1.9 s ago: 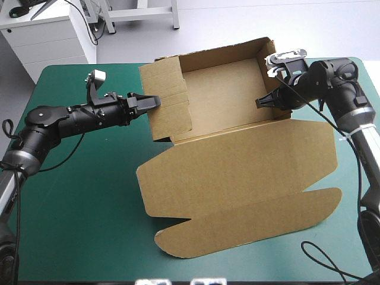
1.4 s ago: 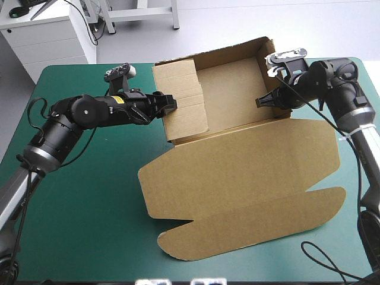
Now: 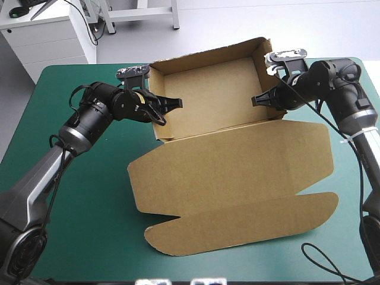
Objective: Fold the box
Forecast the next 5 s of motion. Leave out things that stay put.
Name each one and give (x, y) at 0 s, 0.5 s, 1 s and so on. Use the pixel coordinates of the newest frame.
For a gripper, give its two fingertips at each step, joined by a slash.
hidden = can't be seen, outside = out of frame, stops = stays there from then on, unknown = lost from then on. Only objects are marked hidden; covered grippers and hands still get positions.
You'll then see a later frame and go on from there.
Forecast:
brown cardboard box: (229, 152) (222, 174) (222, 182) (223, 185) (222, 185) (221, 183) (219, 182) stops
left gripper: (161, 113)/(166, 113) (160, 126)/(164, 126) (160, 133)/(165, 133) (161, 137)/(167, 137) (158, 131)/(174, 133) (149, 102)/(178, 102) (132, 75)/(167, 76) (120, 126)/(136, 136) (110, 184)/(110, 194) (103, 210)/(106, 214) (104, 214)/(107, 217)
right gripper: (267, 104)/(272, 103) (259, 124)/(263, 123) (256, 132)/(261, 132) (255, 136)/(261, 135) (250, 131)/(266, 129) (245, 117)/(274, 113) (250, 104)/(280, 100) (251, 102)/(281, 98) (249, 114)/(279, 110) (249, 135)/(275, 131) (258, 133)/(263, 132)

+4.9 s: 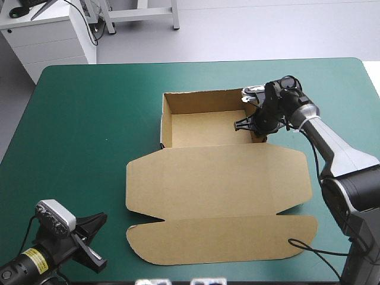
brown cardboard box: (219, 182) (234, 160) (294, 130) (312, 137) (312, 141) stops
left gripper: (104, 214)/(107, 217) (104, 214)/(107, 217) (104, 214)/(107, 217) (104, 215)/(107, 218) (104, 215)/(107, 219) (104, 215)/(107, 219) (100, 213)/(104, 216) (91, 208)/(95, 211) (79, 205)/(83, 208) (59, 208)/(64, 209) (48, 210)/(53, 211)
right gripper: (257, 135)/(262, 135) (268, 111)/(272, 111) (347, 95)/(352, 96) (363, 113)/(368, 114) (358, 117)/(372, 120) (351, 96)/(378, 100) (330, 88)/(361, 91) (297, 93)/(328, 95) (287, 109)/(319, 110) (301, 146)/(337, 142) (310, 178)/(349, 176)

